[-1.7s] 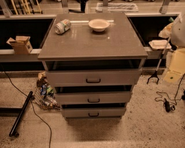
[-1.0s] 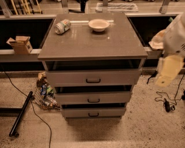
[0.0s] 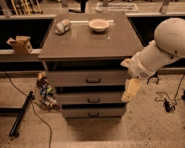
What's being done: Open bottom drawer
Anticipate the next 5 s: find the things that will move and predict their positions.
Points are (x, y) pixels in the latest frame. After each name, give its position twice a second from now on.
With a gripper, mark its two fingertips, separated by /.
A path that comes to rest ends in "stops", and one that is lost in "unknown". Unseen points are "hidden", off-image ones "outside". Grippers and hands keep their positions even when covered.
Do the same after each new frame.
robot gripper with yellow fingers: (121, 64)/(124, 100) (115, 78)/(118, 111) (108, 92)/(112, 121) (109, 97)/(114, 124) (111, 101)/(116, 128) (111, 105)/(118, 130) (112, 108)/(118, 132) (112, 110)/(117, 133) (110, 109)/(115, 132) (108, 108)/(114, 130) (107, 107)/(111, 129)

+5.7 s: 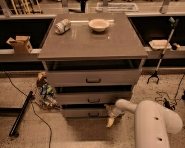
grey drawer with black handle: (93, 111) (93, 111) (93, 111) (93, 111) (93, 113) (93, 114) stops
robot gripper with yellow fingers: (104, 105)/(108, 126) (104, 105)/(107, 125) (104, 104)/(106, 124) (104, 106)/(105, 122) (104, 109)/(106, 118) (105, 112)/(106, 120) (105, 113)/(106, 120) (105, 112)/(106, 122) (106, 106)/(108, 127) (106, 108)/(107, 129) (106, 111)/(108, 132)

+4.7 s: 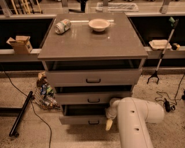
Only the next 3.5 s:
grey drawer with black handle: (93, 115) (93, 115) (93, 118) (93, 120) (93, 121) stops
robot gripper with yellow fingers: (106, 109)/(107, 130) (106, 113)/(108, 131) (107, 118)/(108, 130) (107, 123)/(108, 130) (106, 124)/(108, 131) (106, 125)/(108, 132) (106, 125)/(108, 133) (106, 125)/(108, 136)

